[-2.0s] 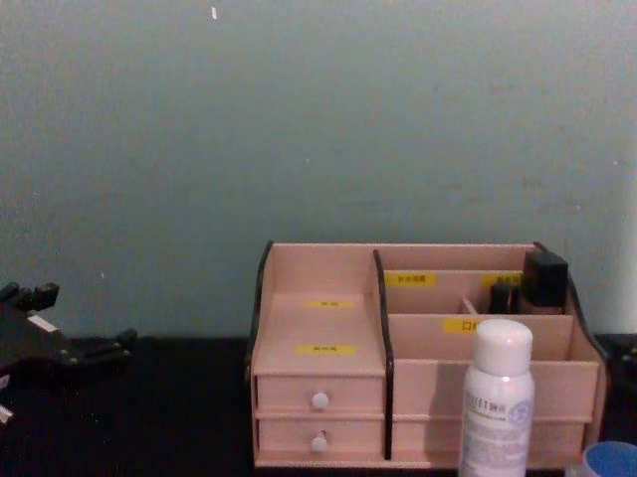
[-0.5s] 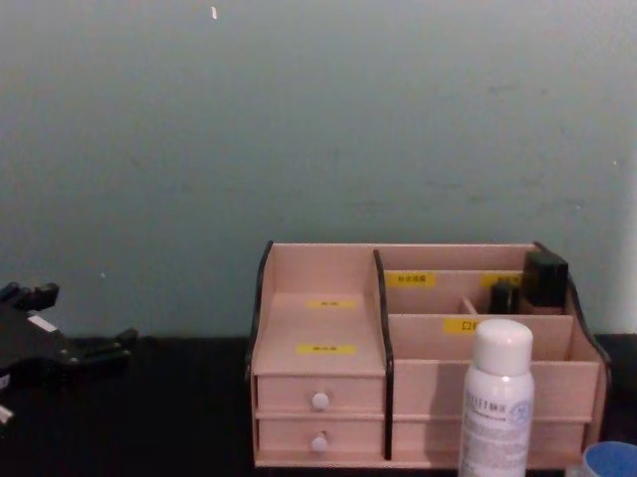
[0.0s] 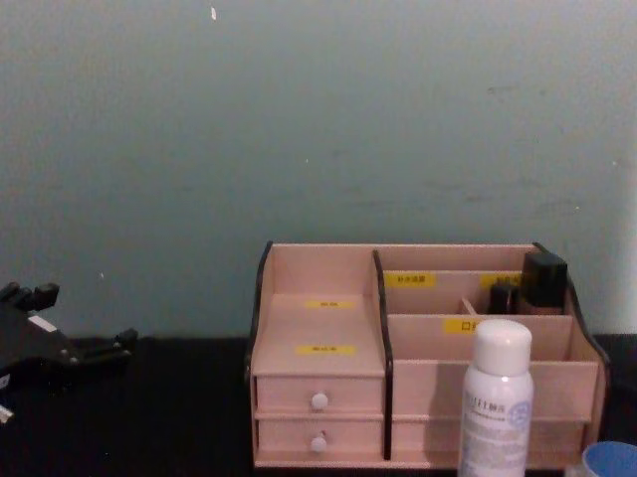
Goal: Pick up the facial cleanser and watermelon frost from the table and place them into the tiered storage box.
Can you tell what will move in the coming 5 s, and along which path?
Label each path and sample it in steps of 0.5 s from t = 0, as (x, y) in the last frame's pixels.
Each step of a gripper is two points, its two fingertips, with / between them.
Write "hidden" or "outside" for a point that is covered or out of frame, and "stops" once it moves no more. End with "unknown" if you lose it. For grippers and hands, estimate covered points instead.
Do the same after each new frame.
white spray bottle: (497, 422) (497, 422) (497, 422) (497, 422) (497, 422) (497, 422) (497, 422) (497, 422) (497, 400) (489, 320) (477, 251)
right gripper: outside (574, 407)/(629, 346) (509, 436)/(562, 380) (479, 437)/(530, 384) (466, 434)/(515, 385) (466, 430)/(513, 387) (469, 425)/(512, 391) (471, 423)/(511, 393) (474, 399)/(514, 371) (468, 314)/(511, 292) (454, 241)/(497, 226)

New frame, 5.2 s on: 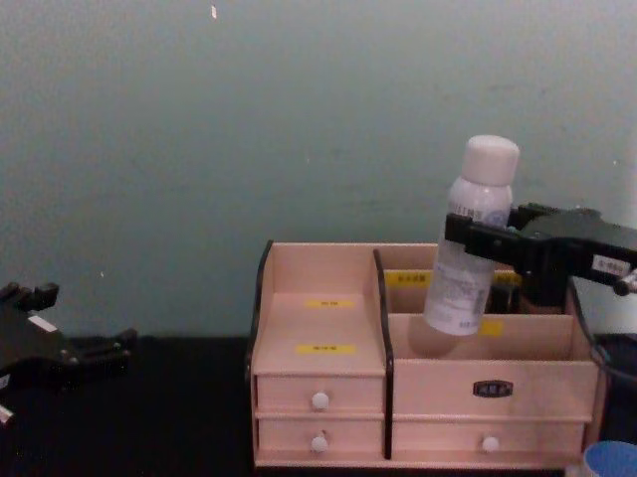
white spray bottle: (472, 236) (461, 223) (461, 216) (453, 234) (446, 253) (444, 273) (443, 281) (442, 282) stops
right gripper: (449, 227)/(491, 214) (439, 214)/(478, 202) (438, 206)/(477, 196) (431, 224)/(467, 213) (424, 244)/(459, 232) (422, 264)/(455, 251) (420, 273)/(454, 260) (419, 274)/(456, 260) (412, 277)/(460, 256) (438, 255)/(493, 232) (515, 273)/(576, 242)

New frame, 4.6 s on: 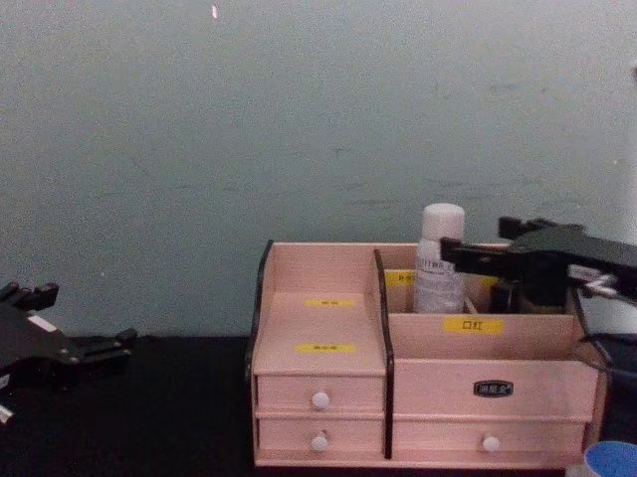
right gripper: (444, 249)/(502, 227) (532, 279)/(595, 245) (611, 374)/(635, 338) (607, 438)/(635, 395) (598, 472)/(635, 432) outside outside outside outside outside outside

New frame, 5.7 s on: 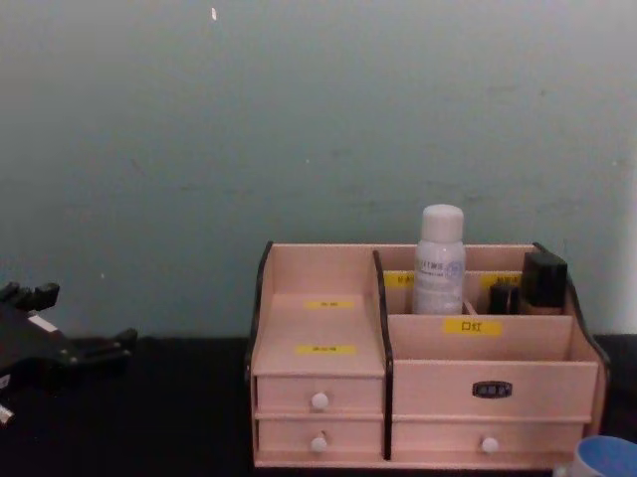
frosted jar with blue lid: (604, 474) (585, 472) (537, 452) (468, 401) (407, 347) (370, 324) (343, 313) (338, 312) (332, 311) stops
right gripper: (604, 475)/(635, 466) (581, 475)/(621, 453) (532, 450)/(574, 420) (464, 395)/(505, 365) (399, 340)/(438, 312) (359, 316)/(398, 291) (330, 302)/(370, 280) (323, 301)/(362, 281) (317, 300)/(354, 281) (312, 300)/(348, 281) (312, 302)/(349, 283)

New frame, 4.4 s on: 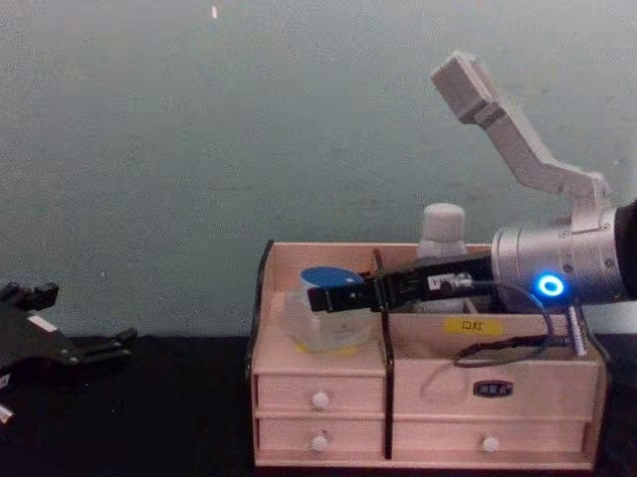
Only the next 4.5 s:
right gripper: (312, 299)/(347, 281) (312, 302)/(349, 282) (309, 304)/(353, 281) (310, 301)/(361, 274) (356, 291)/(409, 264) (507, 324)/(564, 295) outside outside outside outside

